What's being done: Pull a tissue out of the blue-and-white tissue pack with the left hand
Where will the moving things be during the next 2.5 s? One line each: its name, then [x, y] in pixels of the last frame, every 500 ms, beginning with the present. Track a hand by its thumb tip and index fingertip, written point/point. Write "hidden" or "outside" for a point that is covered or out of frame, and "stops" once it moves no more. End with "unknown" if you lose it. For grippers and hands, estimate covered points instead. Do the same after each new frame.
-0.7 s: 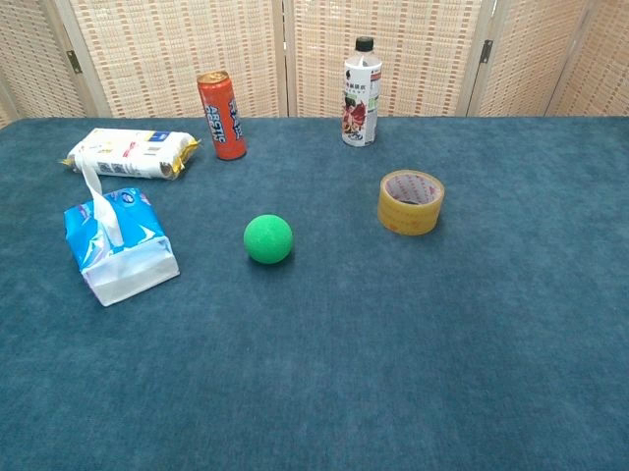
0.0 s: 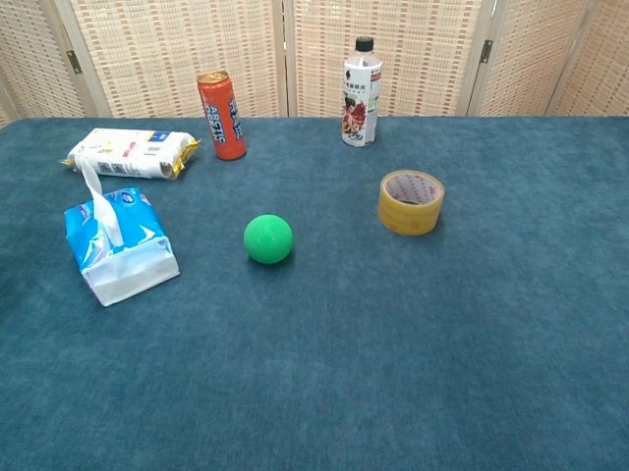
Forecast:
white tissue: [105, 212] [105, 212] [108, 213] [111, 211] [103, 196] [49, 109]
left robot hand: outside [47, 199]/[90, 149] [100, 213]/[139, 178] [116, 197]/[125, 202] [87, 152]/[96, 162] outside

